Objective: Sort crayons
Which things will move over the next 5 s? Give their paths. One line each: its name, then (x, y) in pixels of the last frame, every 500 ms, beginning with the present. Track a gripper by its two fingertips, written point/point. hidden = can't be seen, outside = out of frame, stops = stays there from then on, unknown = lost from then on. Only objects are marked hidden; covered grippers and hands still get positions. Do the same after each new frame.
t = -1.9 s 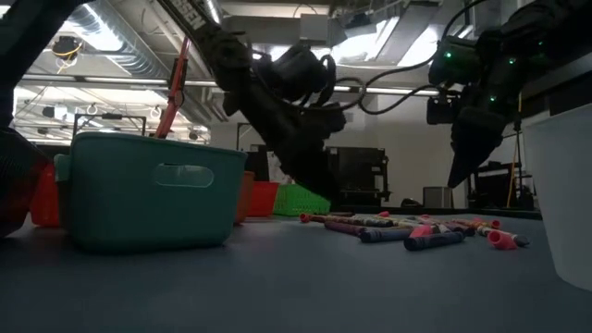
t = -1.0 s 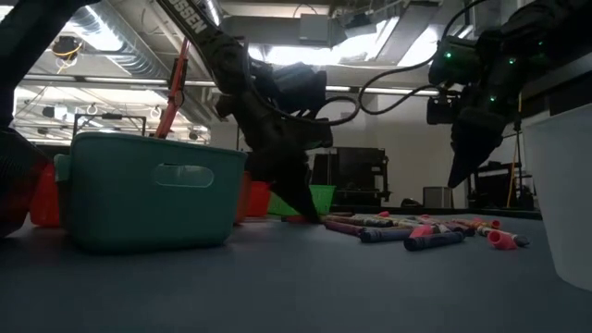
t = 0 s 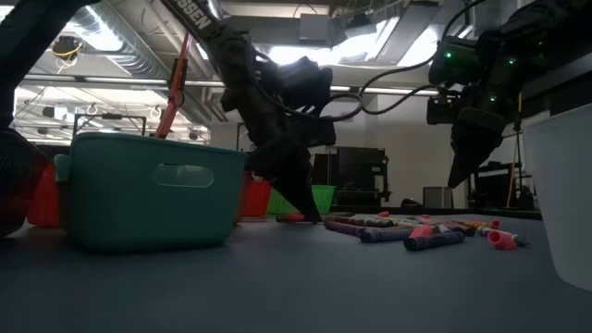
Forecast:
pink eraser cap: (295, 216) (325, 187) (352, 161) (364, 149) (374, 134) hidden (357, 216) stops
tan crayon: (303, 218) (338, 187) (368, 160) (374, 147) (379, 131) (381, 121) (365, 126) (317, 136) (269, 146) (217, 147) hidden
brown crayon: (337, 220) (329, 220) (320, 220) (305, 221) (289, 222) (275, 223) (262, 223) (260, 223) stops
robot's left gripper: (317, 218)/(317, 218) (341, 179)/(341, 179) (377, 156)/(378, 156) (375, 143)/(375, 143) (382, 129)/(382, 129) (390, 113)/(390, 113) (372, 127)/(372, 127) (311, 170)/(311, 170) (263, 176)/(262, 176) (220, 155)/(220, 155) (212, 154)/(209, 153)
robot's right gripper: (452, 181)/(452, 183) (452, 181)/(452, 183) (430, 162)/(429, 168) (407, 148)/(411, 156) (385, 125)/(389, 134) (378, 116)/(382, 125) (407, 146)/(411, 155) (416, 158)/(421, 165) stops

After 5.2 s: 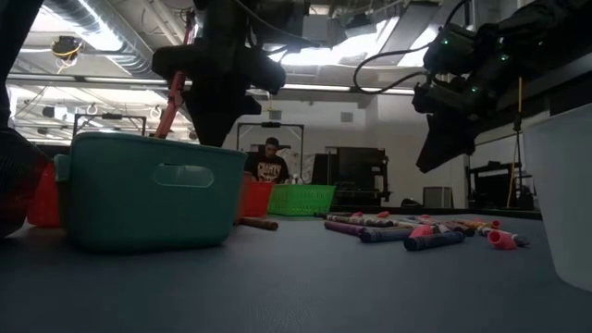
robot's left gripper: (214, 155)/(208, 153) (250, 155)/(244, 153) (254, 154)/(249, 153) (259, 154)/(254, 152) (259, 154)/(254, 152) (261, 153)/(256, 152) (262, 153)/(258, 152) (266, 152)/(261, 151) (281, 149)/(277, 148) (284, 148)/(280, 147) (291, 146)/(288, 145)
robot's right gripper: (419, 161)/(423, 166) (413, 159)/(411, 161) (404, 179)/(400, 178) (408, 200)/(400, 198) (412, 216)/(404, 213) (411, 213)/(403, 210) (419, 215)/(411, 212) (419, 214)/(409, 211) (415, 216)/(406, 213) (416, 225)/(411, 223) (413, 217)/(412, 216)

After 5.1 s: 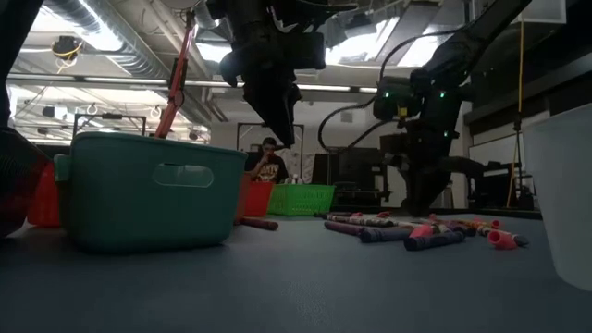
violet crayon: (408, 213) (411, 177) hidden hidden hidden hidden hidden hidden hidden hidden hidden
purple crayon: (347, 228) (347, 228) (347, 228) (347, 228) (347, 228) (347, 228) (347, 228) (349, 228) (360, 218) (377, 202) (394, 185)
robot's left gripper: (292, 145)/(289, 144) (293, 145)/(290, 144) (313, 137)/(311, 136) (319, 134)/(317, 133) (351, 138)/(348, 135) (356, 154)/(350, 153) (358, 198)/(351, 199) (348, 230)/(340, 232) (344, 237)/(340, 238) (345, 232)/(344, 232) (387, 192)/(387, 192)
robot's right gripper: (412, 210)/(411, 209) (418, 172)/(416, 172) (474, 126)/(471, 127) outside outside outside outside outside outside outside/(569, 35) (504, 33)/(484, 40)

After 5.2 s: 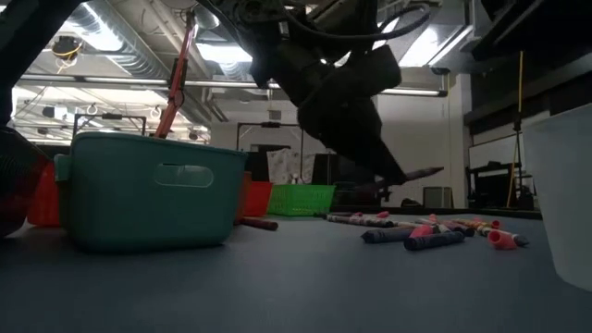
purple crayon: (401, 179) (422, 153) (443, 128) (463, 104) (465, 101) (466, 103) (470, 104) (518, 95) hidden hidden hidden
robot's left gripper: (402, 180)/(402, 180) (447, 131)/(447, 131) (459, 115)/(459, 114) (474, 97)/(475, 96) (475, 95)/(476, 94) (474, 97)/(474, 97) (465, 112)/(468, 106) (454, 127)/(457, 121) (453, 129)/(456, 123) (436, 147)/(440, 144) (383, 183)/(387, 182)
robot's right gripper: (501, 39)/(482, 45) (503, 66)/(485, 66) (500, 80)/(484, 77) (499, 80)/(483, 77) (497, 79)/(487, 77) (496, 78)/(491, 78) (506, 75)/(502, 75) (572, 16)/(567, 18) outside outside outside

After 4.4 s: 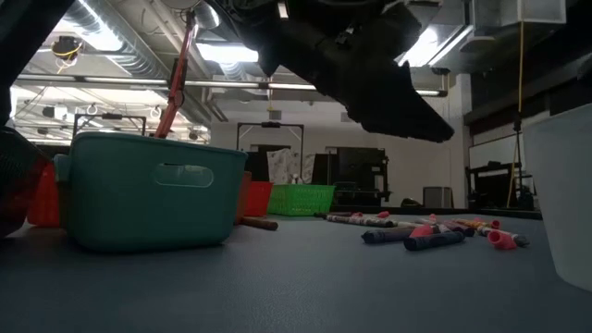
gray crayon: (350, 220) (350, 220) (350, 220) (350, 220) (347, 220) (343, 219) (318, 197) (288, 170) (257, 144) (222, 123) (194, 109)
robot's left gripper: (444, 140)/(448, 136) (393, 176)/(398, 175) (346, 204)/(345, 204) (344, 216)/(342, 217) (333, 226)/(331, 227) (327, 231)/(326, 232) (325, 225)/(325, 225) (303, 174)/(303, 174) (243, 140)/(243, 140) (211, 121)/(210, 121) (175, 110)/(174, 109)
robot's right gripper: outside outside outside outside (528, 49)/(502, 59) (439, 101)/(429, 100) (424, 117)/(418, 117) stops

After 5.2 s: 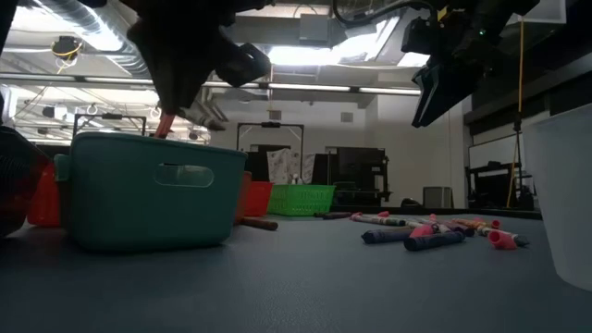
brown crayon: (256, 223) (256, 223) (256, 223) (256, 223) (256, 223) (256, 223) (253, 223) (262, 187) (235, 148) hidden hidden
robot's left gripper: (179, 116)/(174, 114) (210, 115)/(197, 109) (296, 107)/(287, 104) (300, 162)/(293, 160) (279, 211)/(270, 211) (272, 235)/(263, 235) (270, 235)/(270, 235) (298, 183)/(297, 183) (221, 151)/(220, 151) (184, 171)/(184, 171) (183, 179)/(181, 178)

